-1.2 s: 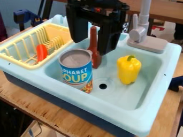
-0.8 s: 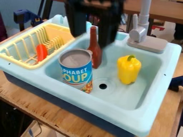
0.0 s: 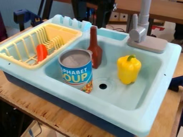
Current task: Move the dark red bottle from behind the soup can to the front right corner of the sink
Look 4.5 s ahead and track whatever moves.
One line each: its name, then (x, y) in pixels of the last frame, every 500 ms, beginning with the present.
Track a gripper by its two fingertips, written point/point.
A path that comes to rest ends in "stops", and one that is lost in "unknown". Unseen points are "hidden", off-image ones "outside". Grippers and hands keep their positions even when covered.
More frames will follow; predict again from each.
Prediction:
dark red bottle: (94, 51) (94, 51) (95, 51) (95, 50) (90, 32) (91, 19) (119, 51) (130, 79) (130, 89) (130, 96)
black gripper: (81, 19)/(100, 27) (84, 25)/(102, 32) (88, 31)/(101, 36) (91, 37)/(99, 40) outside (87, 2)/(97, 4) (114, 30)/(126, 34) (129, 60)/(143, 66) (129, 72)/(142, 79) (127, 81)/(140, 87)

